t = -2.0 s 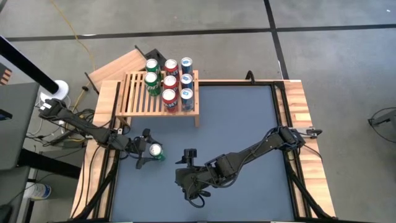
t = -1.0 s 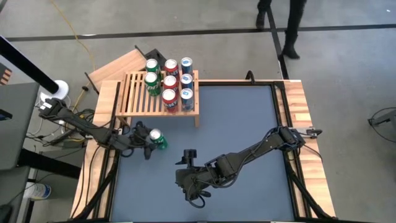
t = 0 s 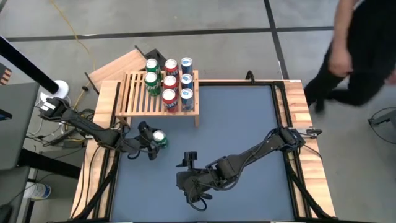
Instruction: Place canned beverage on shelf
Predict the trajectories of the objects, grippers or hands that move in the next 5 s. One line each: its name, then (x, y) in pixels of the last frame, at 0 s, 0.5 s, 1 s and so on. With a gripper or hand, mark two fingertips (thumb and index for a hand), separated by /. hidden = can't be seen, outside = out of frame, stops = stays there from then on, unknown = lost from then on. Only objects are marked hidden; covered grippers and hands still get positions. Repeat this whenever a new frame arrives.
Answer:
green soda can: (160, 139) (161, 141) (161, 141) (162, 144) (162, 144) (162, 144) (162, 145) (163, 141) (164, 142) (166, 143) (168, 144)
hand on the left: (351, 71)/(344, 77) (342, 56)/(335, 59) (350, 94)/(341, 97) (320, 87)/(313, 90) (330, 87)/(324, 90) (338, 93)/(331, 95) (340, 94)/(332, 96) (338, 92)/(331, 95) (342, 101)/(335, 104) (363, 128)/(356, 131) outside
hand on the right: (387, 80)/(389, 85) outside outside (386, 153)/(387, 160) (387, 159)/(389, 167) outside outside outside outside outside outside
robot's left gripper: (162, 130)/(167, 144) (161, 133)/(164, 148) (161, 134)/(162, 150) (166, 136)/(164, 152) (167, 135)/(165, 151) (166, 137)/(164, 153) (166, 138)/(164, 151) (165, 135)/(166, 146) (164, 135)/(167, 146) (167, 135)/(171, 147) (169, 137)/(172, 148)
robot's right gripper: (177, 183)/(176, 166) (177, 183)/(177, 166) (178, 182)/(177, 165) (179, 186)/(178, 169) (178, 185)/(178, 168) (177, 180)/(177, 163) (177, 181)/(177, 164) (178, 184)/(178, 167) (180, 183)/(179, 166) (187, 182)/(186, 166) (194, 178)/(194, 164)

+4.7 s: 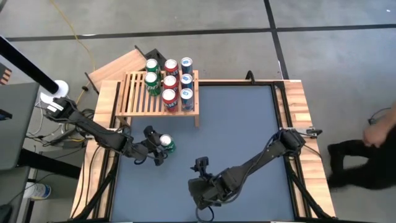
robot's left gripper: (169, 136)/(172, 148) (169, 137)/(172, 148) (169, 138)/(172, 149) (168, 137)/(172, 150) (168, 139)/(171, 152) (168, 138)/(172, 153) (164, 136)/(167, 152) (158, 136)/(160, 152) (159, 141)/(158, 157) (154, 140)/(154, 156) (158, 137)/(158, 153)
robot's right gripper: (192, 183)/(190, 168) (200, 165)/(206, 152) (208, 161)/(216, 149) (206, 163)/(213, 150) stops

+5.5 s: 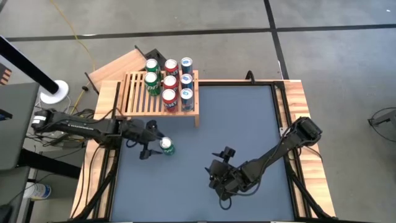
green soda can: (167, 146) (167, 146) (167, 146) (165, 149) (153, 127) (148, 109) (151, 103) stops
robot's left gripper: (165, 137)/(162, 152) (172, 138)/(169, 154) (173, 140)/(170, 153) (172, 143)/(169, 155) (158, 120)/(158, 134) (151, 99)/(153, 112) (155, 94)/(157, 106) (154, 90)/(157, 101) stops

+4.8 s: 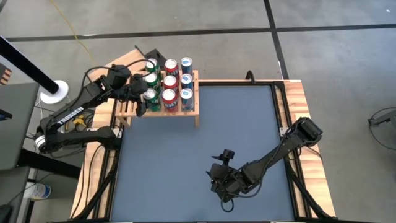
robot's left gripper: (154, 90)/(158, 103) (153, 87)/(156, 101) (150, 81)/(153, 95) (154, 107)/(152, 122) (165, 128)/(164, 145) (172, 140)/(170, 156) (160, 128)/(159, 144) (157, 120)/(158, 134) (158, 126)/(157, 140) stops
robot's right gripper: (207, 170)/(212, 156) (207, 170)/(211, 156) (206, 170)/(211, 156) (199, 164)/(203, 150) (213, 155)/(214, 146) (228, 149)/(228, 148) (242, 135)/(242, 135) (241, 127)/(241, 127) (242, 132)/(242, 132) stops

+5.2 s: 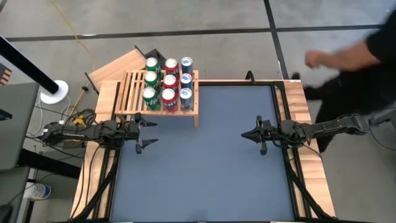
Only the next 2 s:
hand on the left: (308, 57)/(309, 65) (274, 25)/(278, 32) outside outside (11, 219)/(6, 215)

